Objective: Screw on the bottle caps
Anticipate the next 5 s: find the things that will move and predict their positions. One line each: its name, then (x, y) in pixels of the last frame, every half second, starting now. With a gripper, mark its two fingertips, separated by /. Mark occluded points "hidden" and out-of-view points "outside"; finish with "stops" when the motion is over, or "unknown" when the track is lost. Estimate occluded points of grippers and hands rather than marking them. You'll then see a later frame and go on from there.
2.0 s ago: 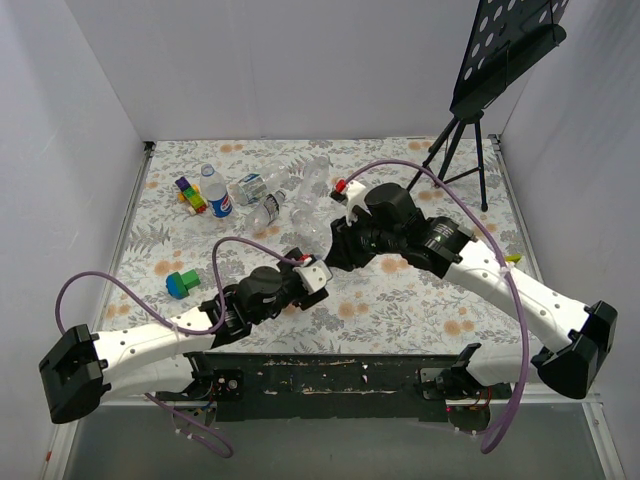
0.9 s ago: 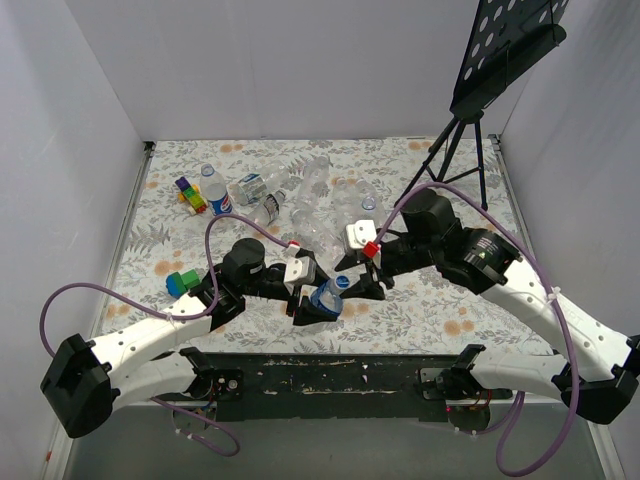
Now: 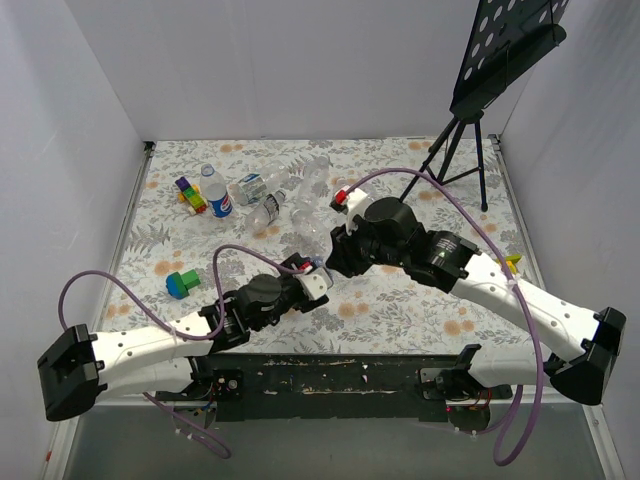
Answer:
blue-label water bottle: (315, 278) (324, 271) (328, 297) (327, 300) (325, 288) (322, 274) (321, 267) (327, 293) (325, 292) (320, 275) (320, 265)
robot's left gripper: (310, 260)/(325, 282) (320, 254)/(332, 277) (338, 288)/(338, 314) (339, 294)/(336, 320) (333, 283)/(336, 308) (307, 261)/(321, 283) (318, 253)/(330, 277) (335, 286)/(336, 312) (335, 285)/(335, 312) (313, 256)/(327, 279) (309, 249)/(326, 269)
robot's right gripper: (329, 260)/(337, 253) (337, 251)/(353, 232) (340, 281)/(343, 248) (341, 292)/(340, 270) (337, 282)/(337, 269) (329, 261)/(337, 255) (341, 255)/(357, 232) (342, 288)/(344, 256) (341, 281)/(341, 277) (334, 255)/(338, 251) (333, 247)/(349, 235)

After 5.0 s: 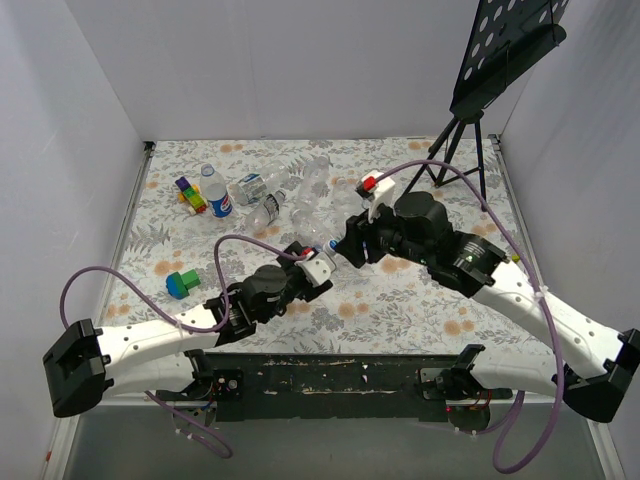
blue-label water bottle: (320, 264) (317, 258) (261, 217) (146, 206) (139, 205) (136, 198) (140, 202) (140, 203) stops
robot's left gripper: (308, 248)/(325, 269) (312, 246)/(329, 266) (253, 208)/(278, 217) (139, 214)/(162, 202) (124, 208)/(145, 196) (126, 191)/(147, 184) (129, 195)/(150, 188) (129, 196)/(150, 189) (126, 198)/(150, 190) (127, 206)/(155, 196) (126, 212)/(158, 200)
robot's right gripper: (335, 246)/(352, 232) (333, 250)/(351, 234) (355, 254)/(377, 235) (364, 265)/(391, 245) (371, 264)/(399, 245) (368, 265)/(395, 246) stops

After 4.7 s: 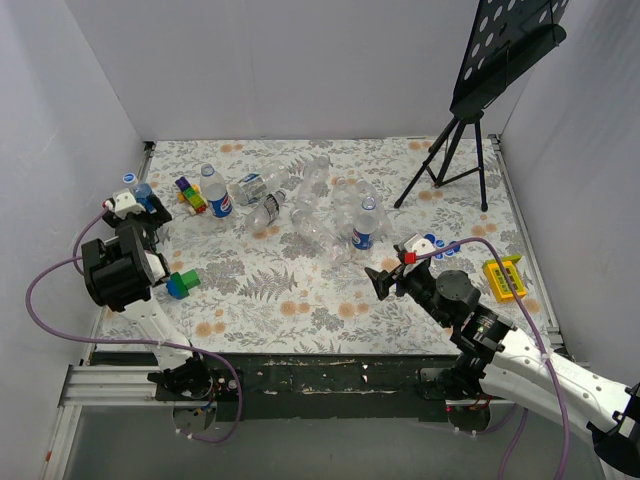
Pepsi bottle: (364, 230) (364, 230) (364, 230) (364, 230) (364, 230) (365, 229) (325, 168) (270, 149) (256, 157) (256, 163) (256, 163)
robot's left gripper: (127, 209)/(156, 198) (125, 213)/(157, 200) (111, 220)/(139, 196) (187, 213)/(220, 202) (232, 239)/(264, 253) (234, 237)/(266, 252) (259, 239)/(285, 263) (272, 226)/(300, 247) (249, 224)/(282, 231) (244, 216)/(272, 217) (250, 219)/(277, 220)
robot's right gripper: (366, 267)/(393, 246) (366, 267)/(394, 246) (371, 265)/(401, 245) (376, 259)/(407, 241) (365, 219)/(396, 205) (362, 209)/(385, 201) (376, 208)/(376, 208) (377, 231)/(390, 222) (341, 257)/(363, 240) (327, 256)/(349, 242) (331, 265)/(347, 255)

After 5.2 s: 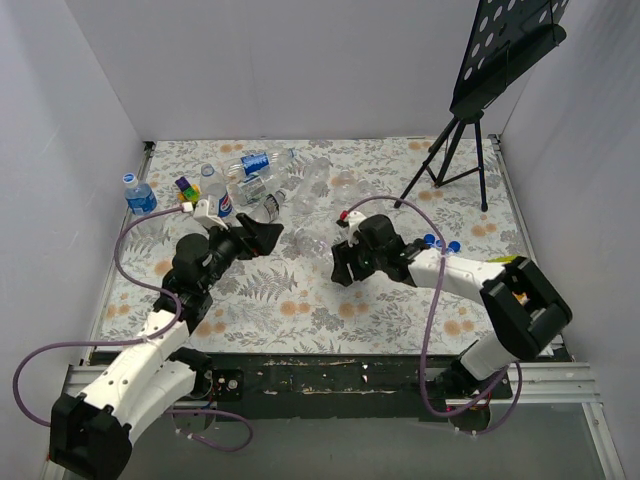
clear unlabelled bottle: (322, 248) (324, 259) (328, 258) (329, 256) (324, 256) (312, 259) (300, 262) (298, 265) (300, 269) (303, 274) (304, 277)
robot's left gripper: (255, 228)/(281, 224) (296, 250)/(313, 244) (310, 253)/(329, 247) (319, 246)/(330, 244) (308, 222)/(322, 224) (295, 228)/(310, 241) (295, 251)/(306, 269) (298, 254)/(309, 273) (299, 259)/(309, 278) (302, 262)/(312, 285) (303, 265)/(312, 287)
robot's right gripper: (333, 277)/(349, 267) (329, 290)/(344, 283) (329, 288)/(340, 283) (327, 288)/(338, 283) (330, 287)/(350, 282) (356, 274)/(385, 268) (404, 259)/(431, 263) (413, 255)/(431, 259) (416, 252)/(427, 254) (391, 275)/(401, 273) (363, 314)/(376, 306)

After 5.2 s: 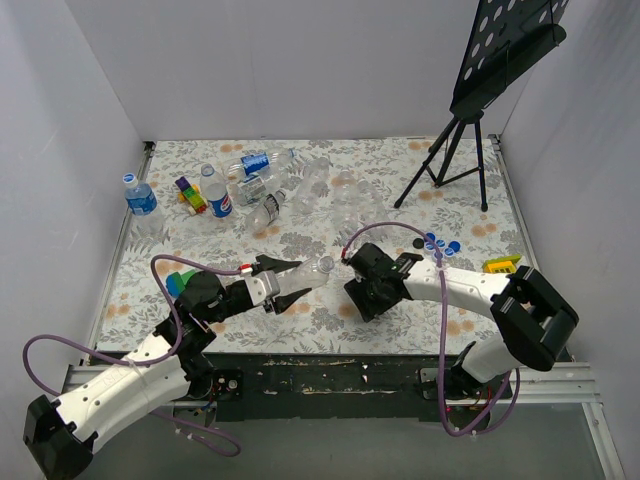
clear unlabelled bottle: (304, 277) (303, 275) (305, 276) (307, 279) (313, 284) (316, 289) (312, 292) (312, 292) (311, 294) (311, 301) (309, 293)
blue bottle cap: hidden hidden hidden hidden (354, 273) (349, 280) (345, 284) (344, 284) (342, 285) (341, 290) hidden
robot's left gripper: (303, 265)/(311, 286) (301, 263)/(310, 284) (301, 264)/(310, 286) (303, 267)/(311, 289) (305, 275)/(313, 298) (308, 280)/(314, 303) (309, 282)/(314, 306) (308, 284)/(313, 307) (309, 284)/(314, 307) (312, 297)/(314, 319) (309, 285)/(315, 306)
robot's right gripper: (364, 318)/(381, 307) (365, 313)/(378, 304) (367, 314)/(376, 307) (363, 301)/(371, 294) (353, 275)/(358, 264) (344, 287)/(345, 274) (340, 290)/(341, 278) (339, 291)/(340, 279) (338, 288)/(339, 276) (339, 302)/(338, 290) (331, 289)/(332, 278)

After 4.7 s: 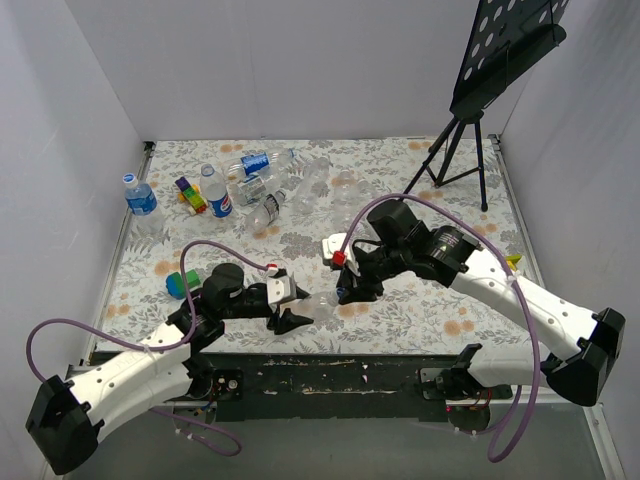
clear unlabelled bottle: (311, 306) (308, 282) (305, 272) (309, 265) (320, 274) (322, 278) (322, 279) (321, 280) (320, 277) (317, 270) (315, 265)
blue bottle cap: (341, 294) hidden hidden hidden (339, 248) (341, 252) (341, 253) (340, 254) (340, 252) (339, 244) (339, 239)
robot's left gripper: (311, 298)/(314, 319) (305, 272)/(313, 292) (300, 263)/(309, 281) (309, 251)/(319, 268) (321, 263)/(328, 282) (322, 265)/(328, 284) (322, 266)/(327, 286) (322, 267)/(327, 286) (320, 264)/(327, 283) (315, 255)/(323, 274) (314, 252)/(323, 270)
robot's right gripper: (337, 302)/(335, 290) (327, 277)/(332, 268) (321, 264)/(333, 260) (325, 264)/(348, 242) (346, 268)/(352, 235) (342, 268)/(344, 239) (338, 265)/(340, 241) (338, 262)/(339, 249) (336, 256)/(338, 246) (335, 247)/(339, 238) (335, 241)/(340, 233)

